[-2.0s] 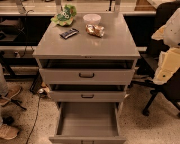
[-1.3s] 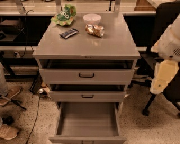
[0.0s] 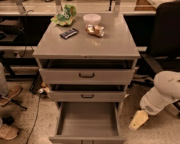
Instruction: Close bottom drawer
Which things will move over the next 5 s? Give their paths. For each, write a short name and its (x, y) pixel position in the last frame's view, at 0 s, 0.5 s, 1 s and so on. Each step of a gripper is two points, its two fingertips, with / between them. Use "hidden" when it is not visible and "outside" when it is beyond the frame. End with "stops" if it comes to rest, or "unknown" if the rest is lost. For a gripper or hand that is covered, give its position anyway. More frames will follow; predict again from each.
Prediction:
robot gripper with yellow fingers: (132, 129)/(131, 126) (129, 131)/(128, 128) (123, 135)/(122, 132) (117, 139)/(117, 137) (115, 143)/(114, 142) (115, 143)/(114, 143) (116, 143)/(115, 143) (116, 143)/(115, 143) (113, 143)/(112, 143) (109, 143)/(109, 143) (104, 143)/(105, 143)

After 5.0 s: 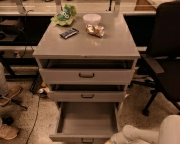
grey drawer with black handle: (88, 122) (88, 121) (88, 120) (88, 117) (88, 115) (88, 115) (88, 112) (88, 110) (88, 108) (88, 105) (88, 105)
robot gripper with yellow fingers: (104, 143)/(105, 143) (103, 143)/(104, 143) (102, 142)/(102, 141) (100, 140)/(100, 138) (99, 138)/(99, 136) (100, 135)/(99, 133) (100, 131)/(100, 129) (99, 129)/(99, 127) (99, 126)/(99, 124) (100, 121)/(100, 119) (100, 119)/(100, 117)

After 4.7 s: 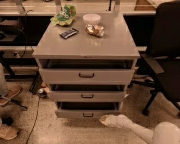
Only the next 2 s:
robot gripper with yellow fingers: (100, 121)/(100, 119) (100, 119)/(100, 117) (101, 116)/(101, 114) (103, 115)/(104, 113) (108, 116)/(109, 114)

